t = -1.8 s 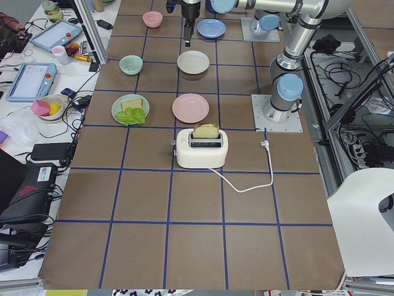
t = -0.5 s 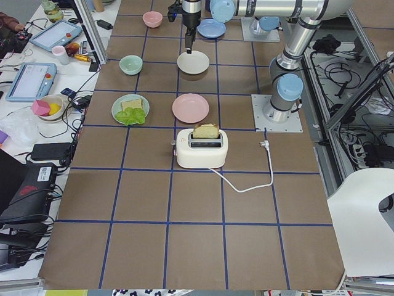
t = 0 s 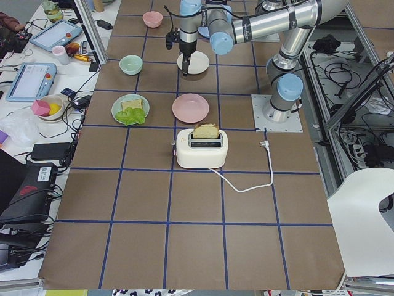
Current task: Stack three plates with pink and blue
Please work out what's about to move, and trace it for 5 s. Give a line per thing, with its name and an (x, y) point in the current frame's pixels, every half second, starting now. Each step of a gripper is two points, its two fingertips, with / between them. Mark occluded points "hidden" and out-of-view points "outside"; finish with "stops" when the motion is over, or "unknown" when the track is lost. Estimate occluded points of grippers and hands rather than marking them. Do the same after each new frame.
pink plate: (190, 108) (190, 108) (190, 108) (190, 108) (190, 108) (190, 108) (190, 108) (190, 108) (187, 108) (182, 107) (178, 100)
robot's left gripper: (185, 76)/(187, 64) (192, 92)/(194, 80) (196, 98)/(196, 86) (197, 98)/(197, 87) (197, 100)/(197, 89) (194, 100)/(195, 93) (193, 101)/(194, 94) (193, 100)/(193, 96) (190, 97)/(190, 97) (185, 94)/(185, 94) (181, 90)/(182, 90)
robot's right gripper: outside outside outside outside outside outside outside outside outside (201, 2)/outside (210, 15)/(208, 8)

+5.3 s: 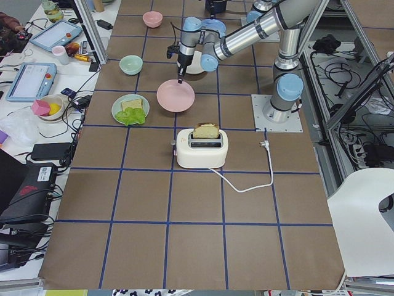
pink plate: (175, 96) (173, 85) (171, 75) (172, 68) (173, 60) (178, 57) (185, 56) (189, 57) (192, 58) stops
blue plate: (211, 28) (211, 28) (211, 28) (211, 27) (210, 26) (207, 21) (202, 15) (200, 14) stops
robot's left gripper: (180, 84)/(180, 83) (177, 74)/(177, 73) (176, 65)/(176, 65) (176, 57)/(176, 57) (176, 49)/(176, 49) (177, 45)/(177, 45) (183, 46)/(183, 46) (188, 47)/(188, 47) (189, 49)/(188, 49) stops
robot's right gripper: (212, 20)/(211, 13) (211, 23)/(210, 18) (212, 23)/(211, 21) (212, 23)/(212, 22) (210, 20)/(210, 19) (208, 14)/(208, 14) (201, 6)/(201, 5) (199, 4)/(199, 4) stops

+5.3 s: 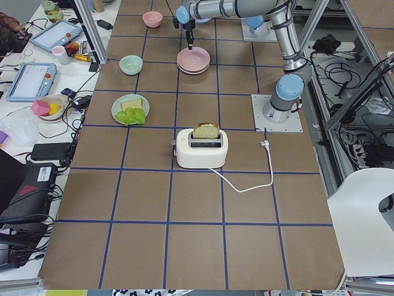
blue plate: (199, 13) (199, 13) (199, 13) (199, 14) (199, 16) (199, 20) (198, 25) (196, 33) (194, 42) (193, 51) (194, 56)
robot's left gripper: (190, 50)/(190, 50) (188, 51)/(188, 51) (188, 52)/(188, 52) (187, 50)/(186, 47) (181, 42)/(180, 37) (182, 39)/(181, 35) (187, 31)/(187, 27) (177, 33)/(178, 27) (168, 37)/(169, 28) (161, 43)/(163, 33) (158, 44)/(162, 33)
robot's right gripper: (199, 4)/(199, 4) (199, 4)/(199, 4) (199, 4)/(199, 4) (198, 4)/(198, 4) (198, 7)/(198, 7) (197, 15)/(196, 14) (197, 18)/(197, 18) (195, 22)/(195, 21) (194, 34)/(194, 34) (195, 43)/(195, 43) (195, 47)/(195, 46)

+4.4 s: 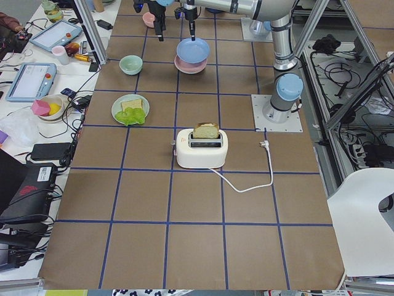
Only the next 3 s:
blue plate: (193, 50) (194, 56) (193, 57) (192, 59) stops
robot's left gripper: (162, 41)/(164, 31) (158, 44)/(162, 33) (159, 45)/(162, 33) (165, 40)/(168, 28) (170, 47)/(173, 35) (174, 49)/(176, 37) (174, 51)/(177, 39)
robot's right gripper: (194, 41)/(194, 41) (195, 47)/(195, 46) (191, 44)/(191, 40) (183, 20)/(183, 12) outside outside outside

